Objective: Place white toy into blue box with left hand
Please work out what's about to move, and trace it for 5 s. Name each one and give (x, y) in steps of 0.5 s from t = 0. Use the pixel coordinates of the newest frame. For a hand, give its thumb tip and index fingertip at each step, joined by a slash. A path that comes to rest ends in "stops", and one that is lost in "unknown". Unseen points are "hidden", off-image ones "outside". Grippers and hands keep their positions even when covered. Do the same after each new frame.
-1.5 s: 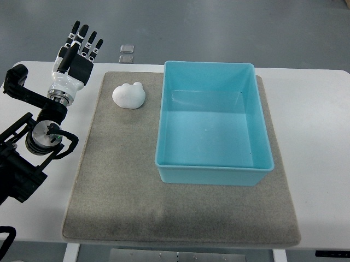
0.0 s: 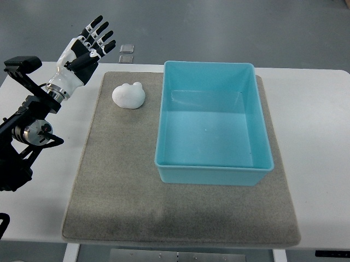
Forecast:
white plush toy: (129, 96) (129, 96) (129, 96) (129, 95) (129, 95) (130, 92) (131, 75) (162, 67) (191, 106) (202, 129) (199, 135)
black and white robot hand: (114, 43)/(101, 17) (119, 71)/(115, 38) (124, 99)/(129, 59) (126, 103)/(135, 65) (127, 106)/(136, 74) (128, 106)/(137, 79) (132, 85)/(137, 64) (164, 77)/(170, 56) (192, 116)/(202, 98) (195, 137)/(219, 99) (194, 103)/(202, 47)

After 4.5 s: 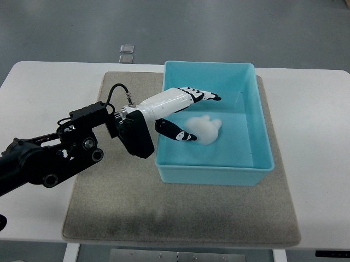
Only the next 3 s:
black and white robot hand: (195, 138)/(220, 99) (193, 100)/(200, 45) (144, 41)/(125, 7) (100, 22)/(89, 16) (89, 30)/(86, 31) (85, 33)/(83, 33) (87, 34)/(85, 35)

